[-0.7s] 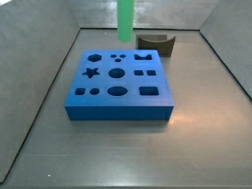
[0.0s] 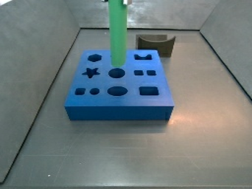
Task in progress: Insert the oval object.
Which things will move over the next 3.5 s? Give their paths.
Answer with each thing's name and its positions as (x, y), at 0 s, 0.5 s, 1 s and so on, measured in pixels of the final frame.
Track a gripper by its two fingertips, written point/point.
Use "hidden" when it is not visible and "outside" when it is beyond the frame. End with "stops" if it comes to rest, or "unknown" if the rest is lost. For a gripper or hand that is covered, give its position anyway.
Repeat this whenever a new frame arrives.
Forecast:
green oval peg: (118, 32) (116, 36) (115, 41) (114, 47) (115, 55) (116, 58) (117, 63) (117, 70)
robot gripper: (126, 4)/(107, 1) (121, 16)/(109, 11) (115, 28)/(111, 22) (112, 39)/(113, 31) (112, 47)/(115, 38) (112, 50)/(116, 41) (113, 55)/(118, 47) (113, 63)/(119, 54)

